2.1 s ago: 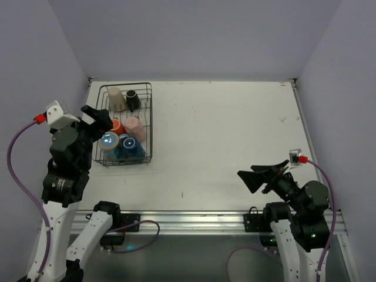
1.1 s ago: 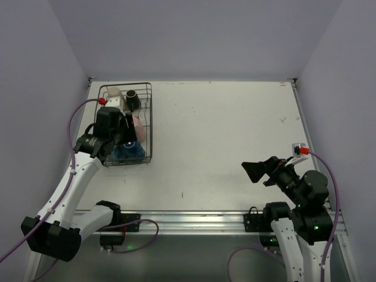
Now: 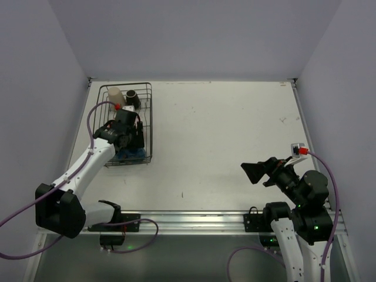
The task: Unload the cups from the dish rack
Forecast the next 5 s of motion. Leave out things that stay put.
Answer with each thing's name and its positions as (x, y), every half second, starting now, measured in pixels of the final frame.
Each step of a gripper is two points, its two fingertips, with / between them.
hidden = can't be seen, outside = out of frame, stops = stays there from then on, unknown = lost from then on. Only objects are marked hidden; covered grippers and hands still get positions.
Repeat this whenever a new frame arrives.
dark blue mug: (135, 149) (136, 150) (136, 150) (137, 149) (137, 149) (136, 149) (138, 142) (143, 131) (148, 128) (152, 126) (155, 127)
robot's left gripper: (124, 146)/(141, 144) (126, 148)/(144, 147) (127, 148)/(145, 147) (128, 146)/(145, 144) (127, 146)/(145, 144) (125, 147)/(142, 144) (125, 139)/(143, 136) (127, 127)/(145, 124) (132, 125)/(150, 123) (136, 124)/(153, 122) (138, 125)/(155, 123)
robot's right gripper: (243, 163)/(257, 162) (243, 163)/(257, 162) (243, 163)/(257, 162) (243, 163)/(257, 162) (243, 163)/(257, 162) (242, 163)/(257, 162) (234, 157)/(244, 157) (213, 142)/(217, 144) (189, 127)/(188, 135) (172, 120)/(170, 127) (165, 120)/(163, 126)

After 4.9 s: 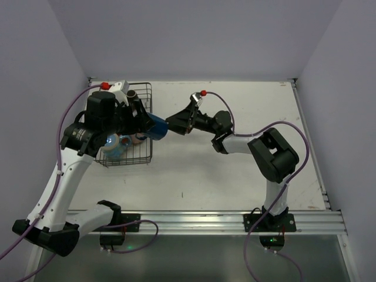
dark blue mug: (154, 127) (156, 125) (159, 121) (165, 122) (170, 123) (174, 124) (176, 129) (181, 130) (214, 116) (247, 107) (262, 121)
robot's left gripper: (138, 125)/(155, 123) (139, 123)/(155, 121) (143, 119)/(159, 118) (150, 120)/(164, 120) (157, 121)/(168, 122) (163, 123)/(171, 124) (163, 123)/(172, 126) (143, 114)/(159, 114) (131, 120)/(150, 117) (137, 122)/(155, 120) (139, 123)/(157, 122)
robot's right gripper: (166, 121)/(164, 126) (161, 124)/(159, 129) (164, 124)/(161, 127) (170, 125)/(167, 127) (176, 126)/(173, 127) (177, 127)/(176, 127) (178, 132)/(177, 132) (180, 133)/(179, 133) (202, 108)/(203, 108) (243, 105)/(244, 106) (254, 119)/(256, 120)

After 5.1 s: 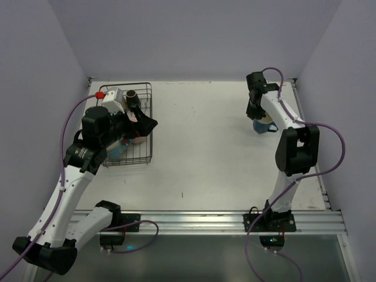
robot's left gripper: (139, 124)/(157, 122) (140, 125)/(158, 123) (137, 127)/(156, 124) (126, 126)/(147, 122) (121, 123)/(141, 119) (124, 124)/(144, 122) (125, 129)/(145, 128) (126, 131)/(145, 129) stops
robot's right gripper: (254, 119)/(256, 119) (251, 122)/(252, 122) (249, 123)/(253, 124) (247, 114)/(261, 117) (233, 122)/(248, 123) (236, 129)/(251, 130) (234, 131)/(250, 132) (233, 134)/(248, 135) (232, 136)/(248, 137) stops

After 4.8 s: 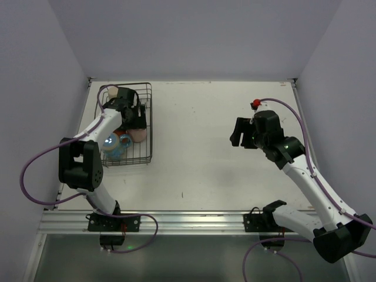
pink mug: (136, 130) (136, 123) (146, 110) (160, 121) (166, 133) (170, 137) (173, 138) (174, 137) (180, 140) (220, 140) (254, 141)
robot's left gripper: (128, 129)/(144, 128) (127, 124)/(143, 122) (132, 106)/(148, 104) (156, 126)/(164, 127) (164, 131)/(166, 140) (167, 135)/(169, 145) (171, 137)/(173, 147) (171, 136)/(174, 145) (160, 122)/(170, 131) (144, 126)/(161, 124) (145, 129)/(161, 127)
robot's right gripper: (231, 138)/(246, 138) (227, 138)/(247, 139) (212, 134)/(227, 135) (199, 132)/(204, 131) (191, 132)/(191, 135) (196, 130)/(193, 132) (181, 135)/(179, 137) (178, 136)/(178, 136) (182, 141)/(182, 141) (214, 138)/(215, 138) (245, 142)/(246, 142)

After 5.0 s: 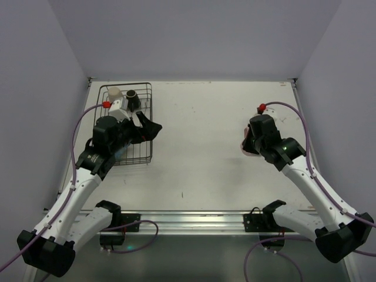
pink mug: (253, 143) (263, 111) (265, 106) (267, 109) (264, 112) stops
robot's left gripper: (145, 129)/(161, 126) (146, 132)/(162, 130) (149, 135)/(164, 132) (150, 134)/(165, 132) (150, 134)/(166, 132) (150, 135)/(166, 132) (150, 135)/(166, 132) (151, 136)/(166, 134) (151, 137)/(167, 135) (152, 138)/(167, 135) (133, 133)/(153, 128)
robot's right gripper: (245, 143)/(246, 143) (254, 108)/(255, 109) (258, 101)/(259, 101) (259, 105)/(260, 105) (256, 108)/(257, 108) (257, 111)/(258, 111) (256, 112)/(257, 112) (256, 112)/(257, 112) (254, 112)/(259, 113) (254, 110)/(262, 111) (263, 103)/(274, 105)

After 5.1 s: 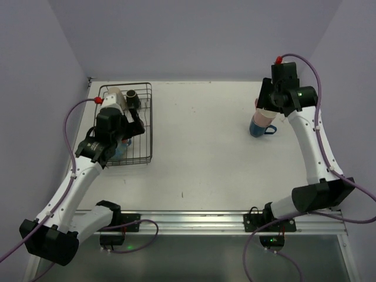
light blue patterned mug: (113, 146) (113, 146) (113, 146) (113, 146) (113, 146) (113, 146) (113, 146) (114, 146) (117, 145) (121, 144) (125, 144)
robot's left gripper: (122, 129)/(143, 123) (98, 139)/(120, 131) (96, 143)/(119, 137) (97, 138)/(120, 137) (97, 137)/(119, 137) (103, 137)/(125, 138) (99, 138)/(121, 138) (100, 141)/(122, 142) (104, 142)/(125, 143) (109, 142)/(128, 140) (112, 142)/(132, 140)
robot's right gripper: (261, 104)/(272, 106) (218, 128)/(229, 127) (212, 141)/(222, 139) (209, 144)/(219, 141) (207, 146)/(216, 142) (205, 148)/(214, 143) (204, 150)/(213, 145) stops

